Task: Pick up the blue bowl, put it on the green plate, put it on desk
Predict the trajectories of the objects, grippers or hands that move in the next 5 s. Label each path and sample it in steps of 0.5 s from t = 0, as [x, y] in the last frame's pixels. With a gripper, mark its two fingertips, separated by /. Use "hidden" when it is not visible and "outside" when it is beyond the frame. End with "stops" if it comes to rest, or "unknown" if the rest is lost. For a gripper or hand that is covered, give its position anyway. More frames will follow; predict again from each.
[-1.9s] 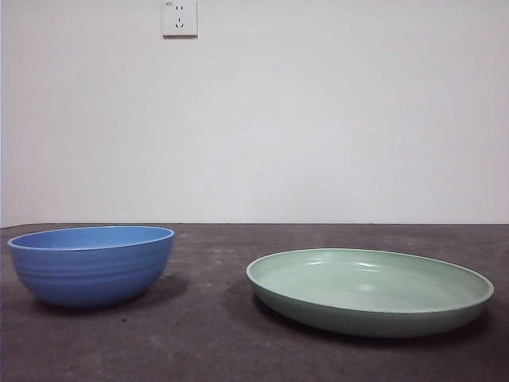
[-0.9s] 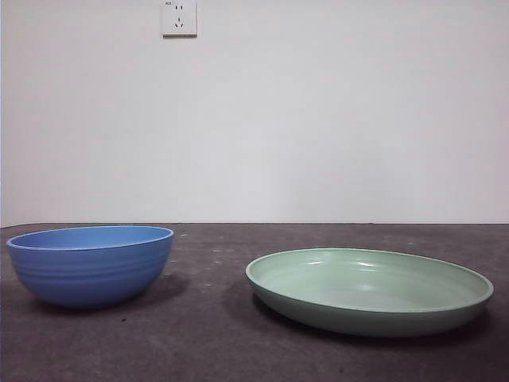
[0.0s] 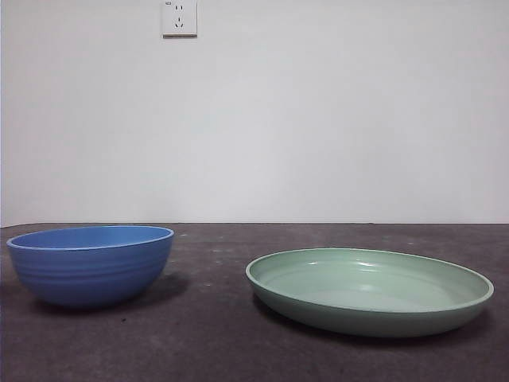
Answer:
blue bowl: [91, 265] [91, 265] [91, 265] [91, 265] [91, 265] [91, 265] [91, 265] [87, 260] [129, 198] [235, 147] [346, 207]
left gripper: outside [49, 2]/[119, 0] [30, 28]/[103, 0] [24, 45]/[98, 0] [11, 159]/[86, 94] [8, 250]/[92, 202] [21, 279]/[76, 250] [29, 275]/[44, 267] [73, 204]/[81, 199] [181, 160]/[188, 155] [281, 215]/[288, 209]

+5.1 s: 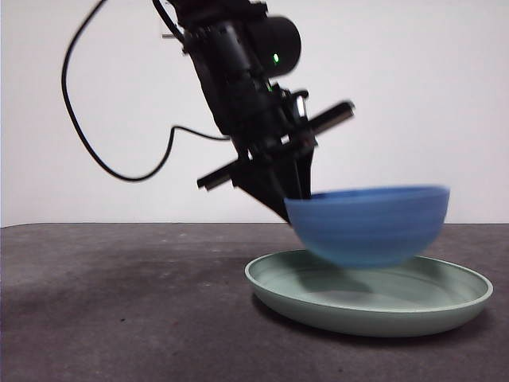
blue bowl: [367, 225] [366, 247] [361, 262] [360, 263] [360, 263] [360, 263] [360, 263] [360, 263] [360, 263] [360, 263] [355, 258]
left gripper: [300, 231]/[307, 225] [298, 250]/[306, 245] [276, 239]/[342, 216] [228, 93]/[304, 39] outside outside outside outside outside outside outside
right gripper: outside outside outside outside outside outside outside [471, 74]/[507, 95] [458, 206]/[507, 223] [449, 258]/[499, 271] [433, 276]/[465, 280]

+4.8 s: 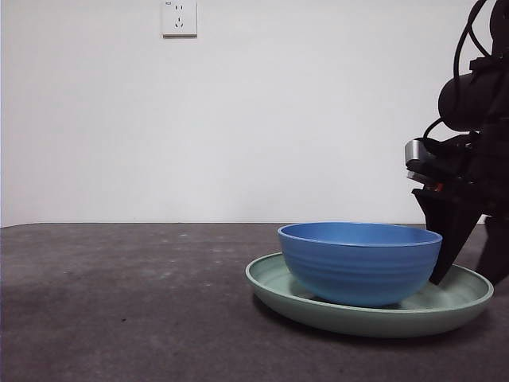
blue bowl: [360, 263] [345, 251] [258, 249] [220, 254] [221, 259] stops
green plate: [369, 291] [358, 282] [268, 279] [226, 283] stops
right gripper: [434, 284]/[480, 291] [429, 263]/[438, 262] [348, 258]/[358, 257] [303, 257]/[333, 266] [333, 158]/[394, 178] outside outside outside outside outside outside

